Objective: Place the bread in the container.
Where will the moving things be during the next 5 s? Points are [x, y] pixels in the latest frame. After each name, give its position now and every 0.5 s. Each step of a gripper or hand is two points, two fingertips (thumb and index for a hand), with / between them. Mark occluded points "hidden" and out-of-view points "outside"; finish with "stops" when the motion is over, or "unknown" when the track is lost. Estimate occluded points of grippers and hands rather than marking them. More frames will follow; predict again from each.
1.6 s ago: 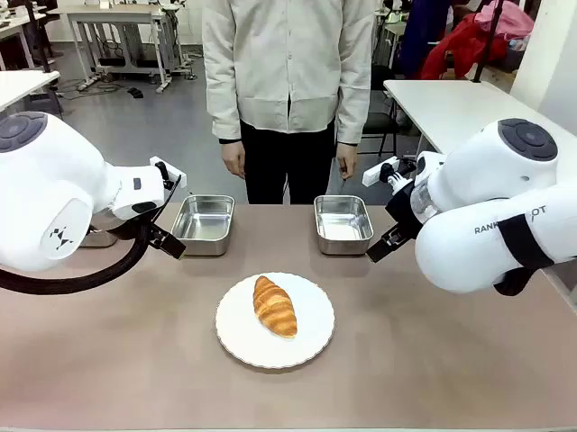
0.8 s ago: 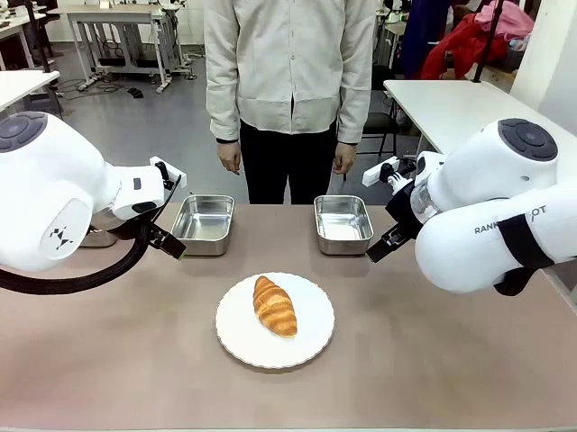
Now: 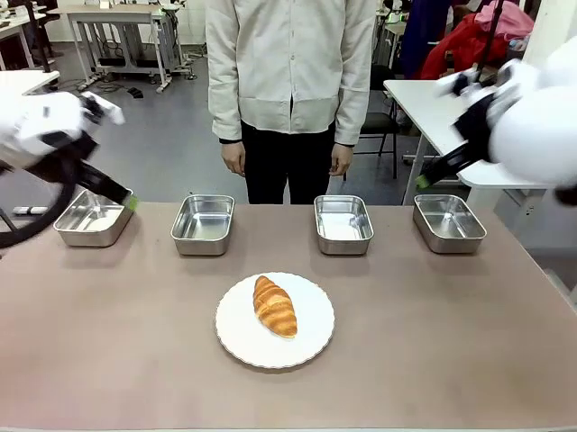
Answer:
robot's left gripper: [134, 206]/[107, 189] [43, 187]/[32, 168] [53, 186]/[40, 168] [10, 149]/outside outside stops
robot's right gripper: [454, 170]/[420, 185] [525, 159]/[499, 172] [520, 160]/[494, 172] [553, 137]/[536, 147] [571, 133]/[558, 140] [572, 125]/[559, 131] stops

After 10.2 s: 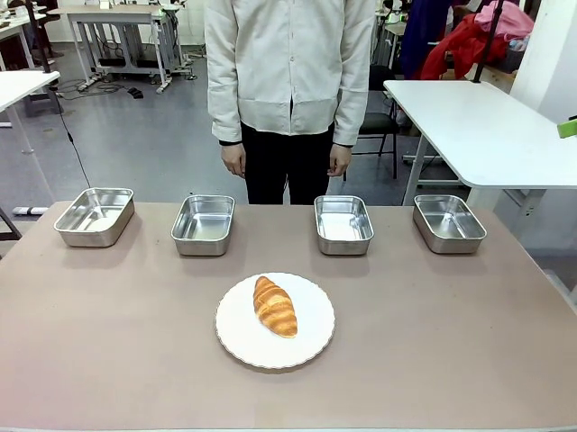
hand on the left: [244, 171]/[243, 177] [244, 171]/[243, 177] [244, 172]/[243, 177] [244, 172]/[244, 178] [243, 174]/[243, 181] [237, 178]/[236, 186] [229, 181]/[225, 191] [221, 185]/[214, 196] stops
hand on the right: [332, 169]/[328, 175] [331, 169]/[328, 175] [331, 169]/[328, 175] [331, 169]/[329, 175] [332, 169]/[330, 175] [340, 169]/[337, 175] [351, 170]/[348, 175] [363, 170]/[359, 175] [361, 170]/[357, 175] [354, 170]/[352, 175] [345, 167]/[342, 172]
robot's left gripper: outside outside outside outside outside outside outside outside outside [4, 122]/outside [116, 145]/[84, 131]

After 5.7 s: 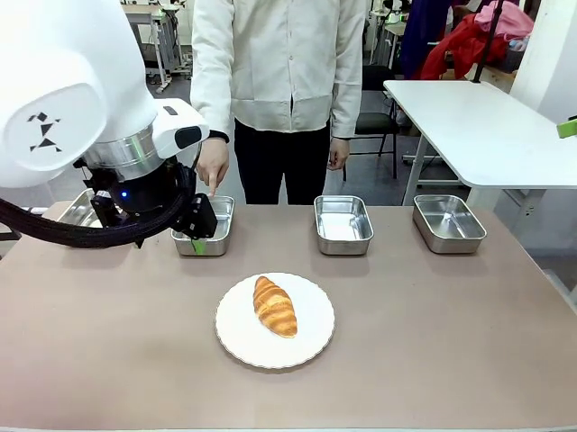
croissant: [275, 307] [275, 307] [275, 307] [275, 307] [275, 307] [275, 307] [275, 307] [275, 307] [276, 307] [276, 308] [272, 265]
robot's left gripper: [200, 249]/[144, 241] [192, 244]/[137, 235] [236, 257]/[183, 254] [280, 275]/[229, 284] [295, 294]/[246, 305] [297, 295]/[251, 304] [298, 300]/[254, 309] [292, 305]/[254, 313] [290, 306]/[257, 312] [283, 307]/[264, 311] [280, 264]/[261, 269]

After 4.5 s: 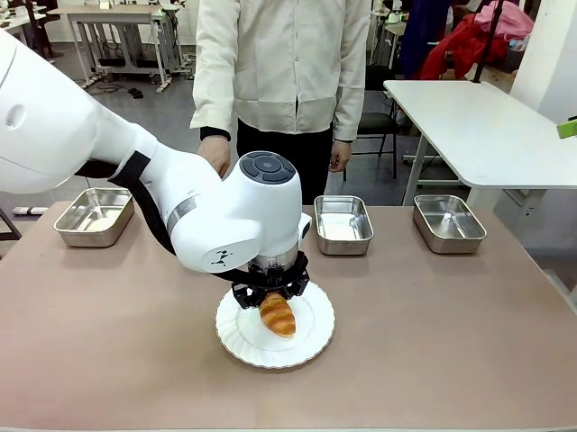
croissant: [276, 308] [272, 265] [234, 202] [221, 194] [213, 201] [209, 209] [207, 218] [206, 227] stops
hand on the left: [218, 182]/[211, 195] [218, 182]/[211, 195] [219, 181]/[212, 195] [220, 180]/[212, 194] [220, 180]/[213, 194] [221, 179]/[214, 193] [221, 179]/[214, 193] [222, 178]/[214, 193] [222, 178]/[214, 193] [226, 174]/[218, 185] [235, 167]/[230, 172]
robot's left gripper: [283, 307]/[264, 311] [280, 264]/[261, 269] [247, 195]/[229, 199] [229, 202]/[213, 201] [231, 207]/[216, 206] [224, 213]/[209, 211] [227, 217]/[203, 214] [229, 211]/[196, 206] [230, 212]/[196, 207] [225, 201]/[192, 197] [183, 202]/[144, 199]

